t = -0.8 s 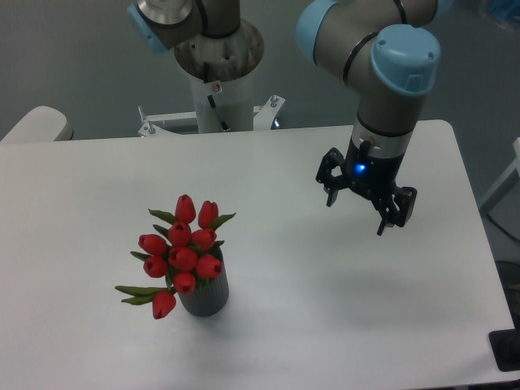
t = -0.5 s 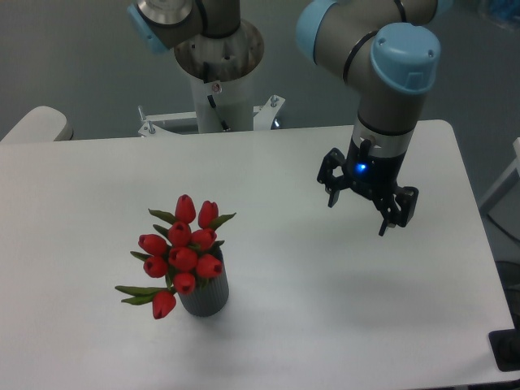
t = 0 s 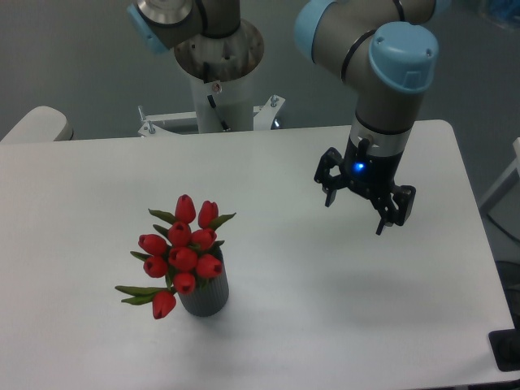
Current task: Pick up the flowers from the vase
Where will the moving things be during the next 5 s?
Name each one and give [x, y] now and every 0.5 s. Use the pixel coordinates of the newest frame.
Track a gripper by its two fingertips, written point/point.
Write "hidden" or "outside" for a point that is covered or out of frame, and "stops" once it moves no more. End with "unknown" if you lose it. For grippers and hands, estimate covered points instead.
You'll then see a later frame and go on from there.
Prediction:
red tulip bouquet: [182, 256] [182, 256] [182, 256] [182, 256] [182, 256] [182, 256] [182, 256] [179, 255] [174, 253] [172, 250] [177, 247]
gripper: [379, 229]/[332, 203] [354, 242]/[303, 220] [319, 247]/[272, 221] [268, 257]/[229, 222] [239, 258]/[205, 220] [217, 271]/[186, 232] [213, 272]/[183, 233] [207, 275]/[179, 238] [198, 269]/[184, 251] [197, 266]/[189, 256] [201, 264]/[193, 254]

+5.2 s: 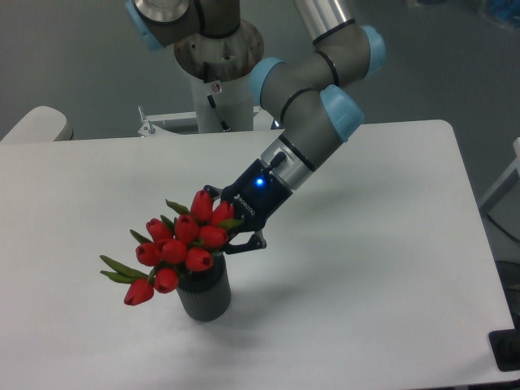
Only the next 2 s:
red tulip bouquet: [180, 245] [188, 238] [195, 229] [200, 209] [214, 184]
gripper: [203, 263]/[194, 253] [208, 252]/[198, 242] [209, 250]/[198, 239] [213, 232]/[201, 220] [205, 208]/[191, 196]

